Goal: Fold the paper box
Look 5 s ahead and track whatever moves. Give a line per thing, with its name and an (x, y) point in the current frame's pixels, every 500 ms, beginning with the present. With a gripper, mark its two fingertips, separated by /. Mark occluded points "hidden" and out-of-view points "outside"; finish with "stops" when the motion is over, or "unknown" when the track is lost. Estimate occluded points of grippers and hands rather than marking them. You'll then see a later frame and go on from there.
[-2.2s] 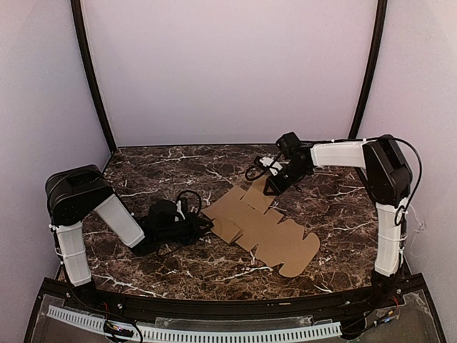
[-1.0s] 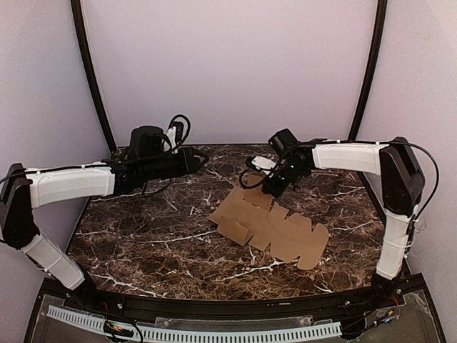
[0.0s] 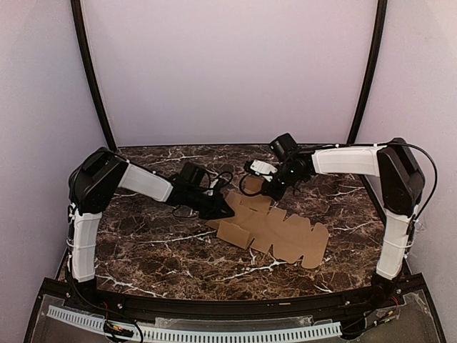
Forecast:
brown cardboard box blank: (268, 226) (268, 231) (268, 229) (268, 229) (268, 229) (266, 235) (266, 238) (266, 238) (265, 240) (262, 244) (261, 246)
robot's right gripper: (262, 193)/(263, 192) (266, 198)/(268, 192) (273, 166)/(279, 159) (277, 190)/(281, 189) (279, 192)/(280, 192) (275, 206)/(275, 204) (269, 217)/(271, 206) (262, 213)/(264, 203) (268, 213)/(270, 206) (264, 209)/(267, 202) (263, 217)/(265, 210)

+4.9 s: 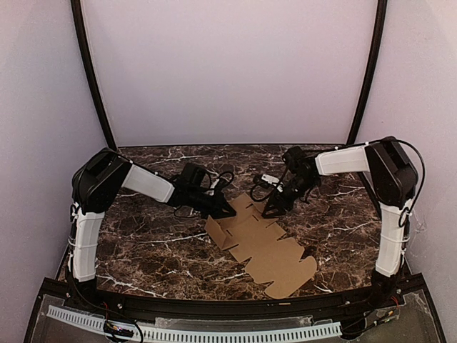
brown cardboard box blank: (261, 246) (260, 246) (258, 245) (257, 240) (256, 239) (256, 238) (256, 237) (256, 237) (256, 238) (240, 245) (234, 246)
robot's left gripper: (234, 215)/(235, 214) (234, 215)/(235, 214) (233, 213)/(234, 213) (195, 160)/(204, 160) (117, 212)/(133, 212) (100, 188)/(118, 189) (171, 161)/(203, 178) (198, 158)/(224, 164) (233, 195)/(245, 197) (236, 208)/(246, 209) (238, 208)/(248, 208)
robot's right gripper: (263, 216)/(266, 210) (262, 218)/(265, 211) (261, 217)/(264, 212) (259, 214)/(263, 208) (259, 213)/(263, 208) (259, 211)/(263, 205) (269, 199)/(274, 192) (277, 189)/(281, 183) (276, 203)/(281, 198) (266, 207)/(271, 203) (259, 214)/(265, 209)

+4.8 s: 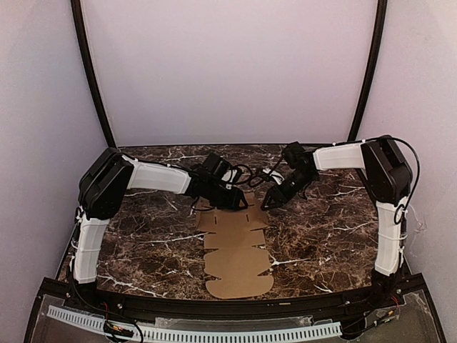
robot's left gripper: (237, 208)/(247, 208) (238, 207)/(247, 208) (234, 204)/(245, 205) (231, 193)/(243, 195) (216, 172)/(235, 177) (191, 168)/(218, 174) (192, 174)/(216, 180) (198, 176)/(217, 187) (214, 202)/(227, 212) (186, 196)/(206, 207) (176, 182)/(196, 182)
robot's right gripper: (262, 209)/(268, 205) (258, 214)/(266, 206) (267, 199)/(275, 190) (275, 181)/(284, 171) (301, 160)/(321, 153) (311, 154)/(330, 150) (312, 157)/(330, 154) (310, 180)/(320, 175) (294, 213)/(299, 208) (269, 220)/(276, 209) (255, 191)/(263, 180)

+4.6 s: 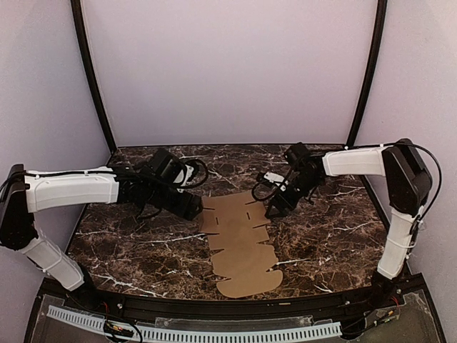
brown cardboard box blank: (239, 244) (240, 244) (241, 244) (243, 245) (242, 245) (239, 238) (236, 233) (236, 228) (236, 223) (235, 223) (232, 226)
robot's left gripper: (180, 199)/(201, 208) (178, 188)/(197, 186) (199, 205)/(209, 201) (215, 203)/(216, 203) (230, 192)/(230, 192) (226, 180)/(226, 180) (223, 180)/(224, 180) (193, 150)/(202, 155) (225, 212)/(229, 216) (230, 219)/(233, 221) (231, 221)/(234, 223)
robot's right gripper: (267, 216)/(274, 205) (255, 194)/(264, 184) (259, 205)/(267, 195) (259, 203)/(267, 194) (261, 184)/(268, 169) (259, 185)/(263, 173) (256, 185)/(256, 184) (257, 178)/(258, 178) (257, 177)/(258, 176) (258, 176)/(258, 176) (254, 186)/(254, 186)

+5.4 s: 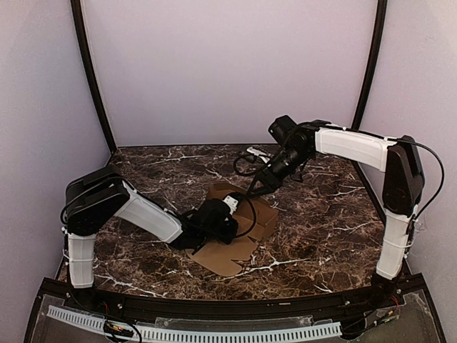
brown cardboard box blank: (231, 228) (232, 226) (234, 224) (234, 223) (226, 228) (226, 225) (229, 218) (223, 232) (222, 232) (224, 217) (220, 222)
robot's left gripper: (233, 220)/(235, 222) (233, 221)/(235, 223) (233, 222)/(236, 223) (234, 222)/(237, 224) (230, 207)/(235, 210) (187, 182)/(203, 190) (213, 219)/(216, 221) (221, 233)/(223, 234) (220, 233)/(222, 233) (231, 229)/(232, 229) (232, 228)/(234, 228)
robot's right gripper: (248, 196)/(250, 192) (249, 191)/(252, 187) (256, 193)/(259, 188) (259, 206)/(262, 200) (258, 199)/(263, 193) (257, 192)/(258, 190) (248, 175)/(248, 174) (239, 192)/(239, 191) (239, 191)/(239, 190) (239, 176)/(239, 175) (226, 193)/(226, 192)

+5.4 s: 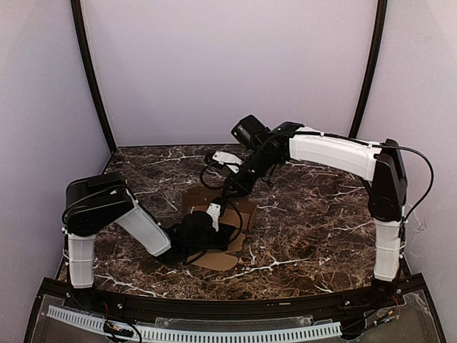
brown cardboard box blank: (218, 227) (223, 223) (227, 221) (226, 222) (226, 222) (226, 226) (226, 228) (228, 220) (229, 214) (226, 219) (221, 223)
robot's left gripper: (232, 227)/(234, 228) (235, 228)/(237, 229) (237, 229)/(240, 231) (203, 134)/(220, 136) (208, 178)/(221, 182) (209, 188)/(210, 188) (192, 188)/(193, 188) (185, 188)/(186, 188) (185, 188)/(186, 188) (190, 156)/(209, 166) (212, 170)/(221, 182)
robot's right gripper: (224, 196)/(228, 191) (252, 177)/(257, 169) (277, 192)/(283, 186) (278, 193)/(286, 187) (280, 197)/(288, 191) (280, 198)/(288, 192) (281, 195)/(289, 189) (267, 177)/(274, 172) (256, 174)/(257, 173) (254, 179)/(254, 179) (244, 187)/(244, 187)

